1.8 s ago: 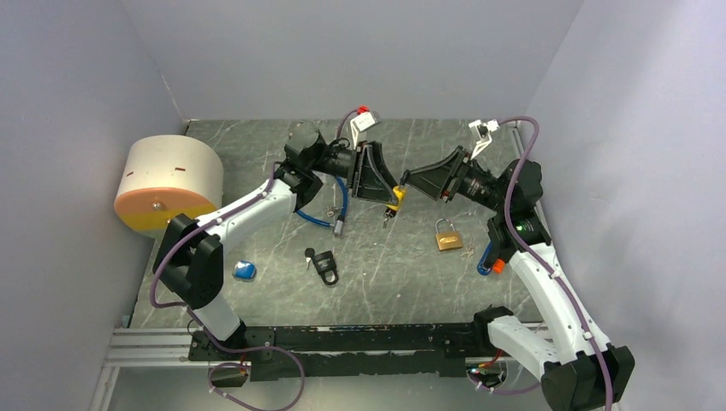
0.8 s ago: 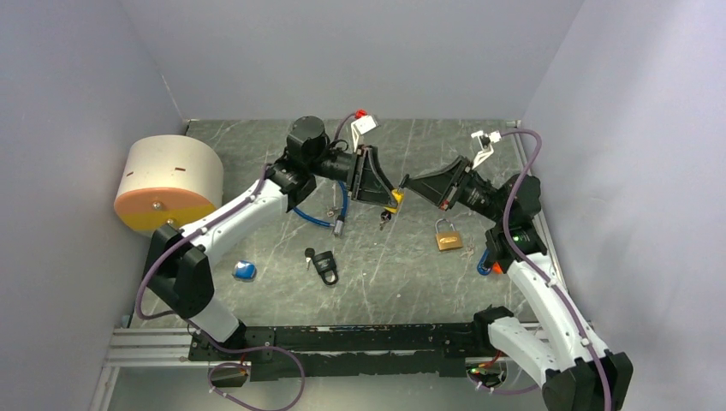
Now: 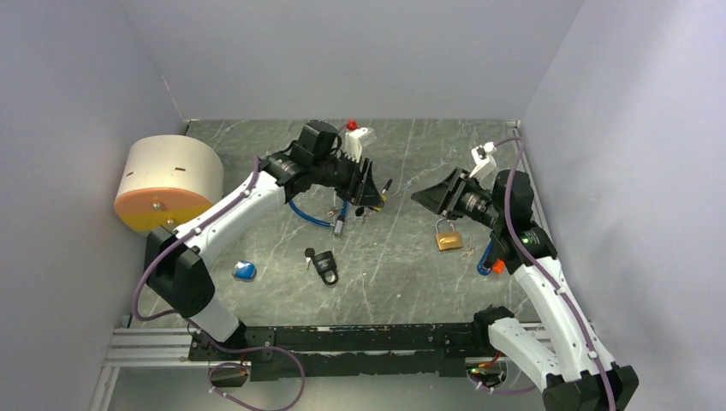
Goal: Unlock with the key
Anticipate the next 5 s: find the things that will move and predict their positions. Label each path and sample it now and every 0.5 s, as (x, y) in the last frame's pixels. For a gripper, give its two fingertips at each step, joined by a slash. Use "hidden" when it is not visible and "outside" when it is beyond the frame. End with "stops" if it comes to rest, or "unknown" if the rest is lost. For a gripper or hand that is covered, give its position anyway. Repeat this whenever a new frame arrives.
yellow padlock with keys: (380, 199) (385, 201) (383, 194) (381, 187) (378, 179) stops
robot's left gripper: (375, 198)/(383, 203) (387, 201)/(388, 207) (385, 193)/(385, 199) (378, 187)/(385, 193) (373, 181)/(385, 182) (369, 176)/(382, 176) (369, 171)/(391, 173) (339, 161)/(368, 159) (299, 210)/(328, 204) (286, 218)/(312, 211) (268, 223)/(294, 212)
robot's right gripper: (413, 194)/(420, 196) (396, 178)/(406, 179) (396, 183)/(397, 183) (401, 183)/(408, 186) (424, 189)/(442, 197) (431, 195)/(452, 205) (433, 196)/(455, 206) (429, 197)/(452, 207) (395, 212)/(417, 219) (348, 211)/(364, 213) (324, 202)/(336, 205)

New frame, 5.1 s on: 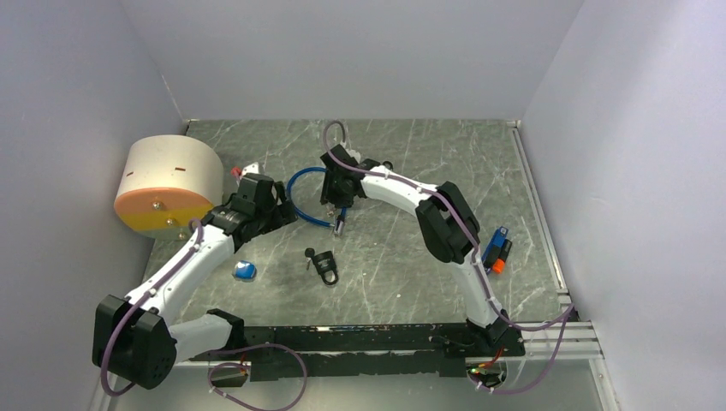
robot's left gripper: (267, 225)/(293, 214) (264, 231)/(290, 219) (262, 233)/(289, 221) (261, 233)/(288, 221) (261, 234)/(287, 222) (260, 234)/(287, 222) (260, 234)/(286, 221) (264, 233)/(291, 220) (266, 208)/(293, 195) (263, 210)/(291, 196) (260, 214)/(288, 200)
robot's right gripper: (323, 203)/(335, 206) (328, 208)/(342, 211) (327, 202)/(338, 204) (331, 210)/(336, 210) (331, 207)/(334, 206) (330, 206)/(338, 205) (332, 204)/(332, 204) (334, 202)/(334, 202) (321, 174)/(331, 174) (329, 210)/(342, 211) (330, 206)/(336, 207)

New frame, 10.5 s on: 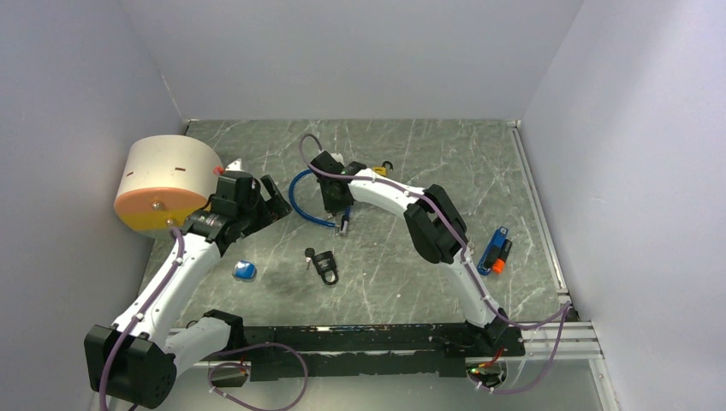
small silver keys on ring: (331, 216) (333, 211) (337, 182) (337, 201) (339, 210) (341, 212) (344, 212) (349, 209) (354, 208) (358, 210) (359, 207)
robot's left gripper: (262, 222)/(289, 207) (267, 221)/(293, 205) (295, 196)/(314, 182) (327, 192)/(336, 182) (338, 199)/(343, 195) (339, 201)/(339, 200) (344, 193)/(344, 193) (351, 184)/(351, 184) (356, 188)/(356, 188) (360, 188)/(360, 188) (360, 183)/(360, 183)
robot's right gripper: (333, 212)/(335, 211) (339, 205)/(340, 205) (340, 176)/(340, 176) (341, 198)/(341, 198) (342, 210)/(342, 210) (341, 219)/(341, 219) (338, 219)/(356, 213) (352, 196)/(360, 193) (351, 202)/(351, 201) (359, 204)/(360, 203) (360, 204)/(360, 204)

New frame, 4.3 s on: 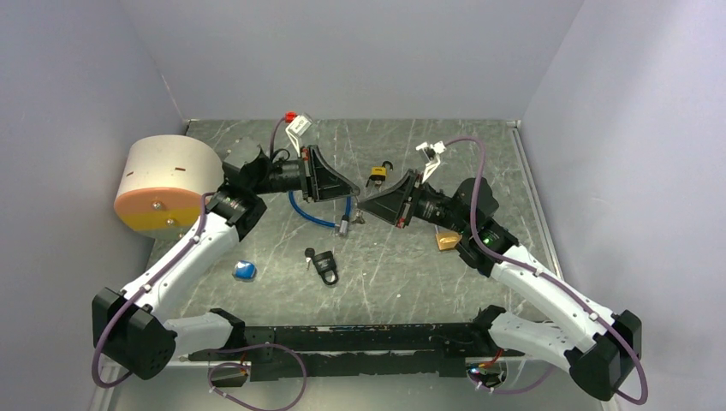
small silver keys on ring: (358, 211) (358, 208) (365, 208) (381, 214) (400, 227) (404, 227) (387, 219) (382, 216) (381, 217) (388, 211) (395, 207)
robot's left gripper: (358, 189)/(358, 189) (360, 185)/(360, 185) (359, 180)/(360, 183) (327, 184)/(347, 181) (331, 214)/(352, 211) (342, 205)/(370, 195) (368, 210)/(389, 196) (378, 214)/(386, 208) (382, 213)/(383, 212) (385, 207)/(385, 207) (404, 195)/(404, 195)
robot's right gripper: (358, 203)/(359, 203) (360, 205)/(360, 205) (360, 202)/(360, 202) (386, 212)/(387, 212) (406, 228)/(406, 228) (409, 229)/(410, 229) (391, 218)/(391, 218) (386, 217)/(387, 217) (385, 220)/(385, 220) (379, 215)/(393, 212) (395, 201)/(406, 196)

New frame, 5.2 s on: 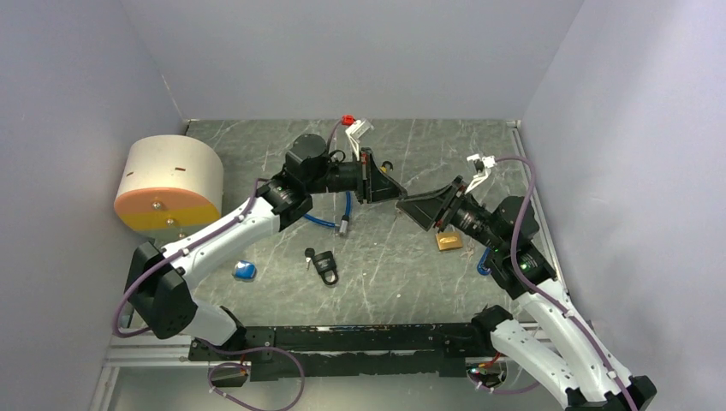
small silver keys on ring: (399, 209) (400, 206) (400, 207) (402, 215) (397, 233) (395, 235) (394, 234) (393, 234) (388, 233) (380, 233) (378, 228)
blue cable lock: (320, 200) (320, 200) (320, 200) (320, 200) (320, 200) (320, 200) (320, 200) (321, 199) (326, 196) (342, 188) (344, 191)
robot's left gripper: (407, 193)/(407, 193) (411, 186)/(411, 186) (412, 184)/(412, 184) (375, 157)/(392, 163) (331, 196)/(361, 194) (326, 202)/(347, 201) (336, 216)/(351, 216) (342, 223)/(349, 223) (352, 213)/(355, 212) (368, 196)/(371, 194) (370, 197)/(373, 194)
robot's right gripper: (398, 202)/(404, 198) (400, 197)/(402, 196) (403, 193)/(403, 192) (404, 201)/(404, 201) (396, 229)/(397, 229) (394, 232)/(394, 232) (393, 232)/(393, 232) (394, 226)/(394, 226) (387, 227)/(387, 227) (377, 226)/(377, 226) (377, 218)/(377, 219)

